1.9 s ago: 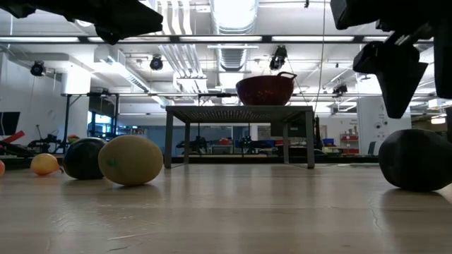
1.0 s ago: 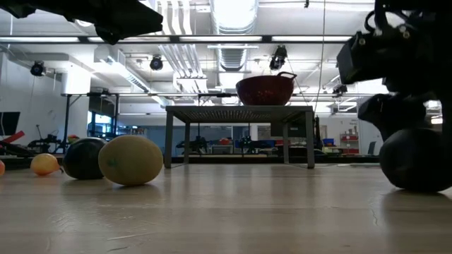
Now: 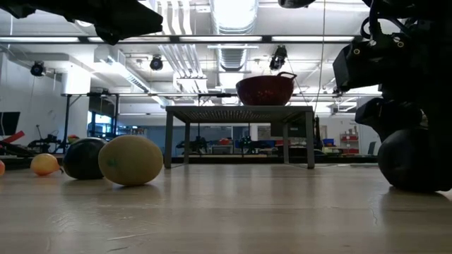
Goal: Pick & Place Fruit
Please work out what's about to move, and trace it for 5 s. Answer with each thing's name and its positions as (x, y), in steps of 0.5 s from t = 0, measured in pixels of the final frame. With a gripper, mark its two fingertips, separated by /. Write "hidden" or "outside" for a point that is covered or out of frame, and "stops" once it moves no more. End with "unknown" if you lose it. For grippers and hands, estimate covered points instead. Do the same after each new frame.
dark avocado: (416, 161) (416, 161) (416, 161) (416, 161) (401, 147) (360, 112) (319, 77) (278, 42) (261, 20) (259, 36) (257, 51)
robot's right gripper: (441, 190)/(401, 186) (441, 190)/(402, 186) (441, 190)/(402, 186) (439, 189)/(401, 186) (415, 172)/(384, 173) (367, 132)/(348, 141) (314, 95)/(302, 108) (276, 47)/(268, 62) (257, 25)/(253, 39) (246, 42)/(248, 50) (248, 61)/(254, 65)

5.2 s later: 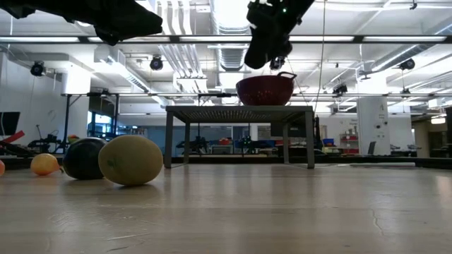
dark avocado: (257, 54) (260, 61) (261, 66) (264, 71) (266, 76) (269, 81) hidden hidden hidden hidden hidden
robot's right gripper: (247, 63)/(255, 67) (250, 68)/(260, 72) (251, 72)/(262, 76) (255, 82)/(266, 85) (257, 86)/(267, 89) (258, 90)/(268, 93) (259, 91)/(269, 93) (259, 92)/(270, 94) (257, 89)/(268, 91) (257, 85)/(267, 88) (252, 64)/(260, 67)

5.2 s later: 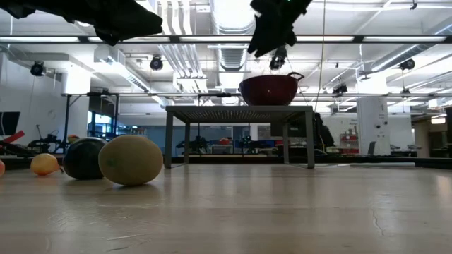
robot's left gripper: (160, 30)/(160, 23) (160, 30)/(160, 23) (160, 30)/(160, 23) (160, 30)/(160, 23) (160, 30)/(160, 23) (160, 30)/(160, 23) (160, 31)/(160, 23) (160, 31)/(160, 24) (160, 28)/(161, 21) (157, 16)/(149, 6) (171, 41)/(162, 28)
robot's right gripper: (250, 52)/(257, 56) (273, 37)/(274, 41) (309, 34)/(309, 37) (332, 41)/(332, 41) (343, 61)/(343, 61) (351, 62)/(351, 62) (354, 78)/(354, 78) (353, 90)/(353, 90) stops

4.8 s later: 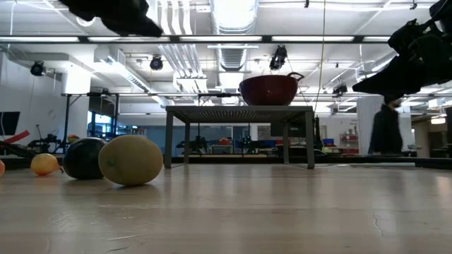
robot's left gripper: (162, 35)/(151, 26) (147, 74)/(141, 59) (63, 97)/(71, 102) (1, 113)/(3, 121) outside outside outside outside outside outside outside

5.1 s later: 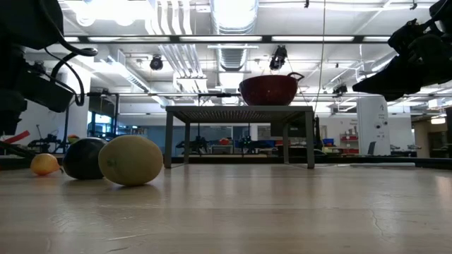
red-orange pear: hidden (0, 157) (29, 132) (78, 103) (130, 74) (183, 46) (191, 50) (197, 53) (198, 47) (200, 21) (212, 14)
robot's left gripper: outside outside (31, 133)/(26, 131) (101, 95)/(101, 94) (150, 61)/(151, 58) (185, 48)/(187, 43) (196, 55)/(198, 43) (198, 66)/(201, 50) (202, 52)/(202, 32) (204, 37)/(201, 14) (219, 19)/outside
robot's right gripper: (353, 90)/(353, 90) (353, 90)/(353, 90) (353, 90)/(353, 90) (353, 90)/(353, 90) (350, 82)/(350, 82) (347, 56)/(347, 56) (339, 47)/(338, 49) (305, 47)/(303, 47) (269, 34)/(271, 29) (235, 10)/(240, 1) outside

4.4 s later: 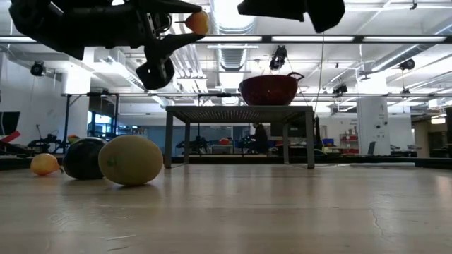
red-orange pear: (198, 23) (210, 15) (222, 8) (234, 0) hidden hidden hidden hidden hidden hidden (238, 0)
robot's left gripper: (203, 36)/(200, 13) (211, 22)/outside (233, 16)/outside (239, 10)/outside (240, 4)/outside (240, 6)/outside (240, 8)/outside (241, 14)/outside (242, 21)/outside (215, 13)/outside (182, 88)/(181, 70)
robot's right gripper: (240, 11)/(245, 3) outside outside outside (226, 3)/outside (227, 2)/outside (227, 1)/outside (227, 2)/outside (228, 1)/outside (230, 5)/outside (232, 10)/(236, 3)

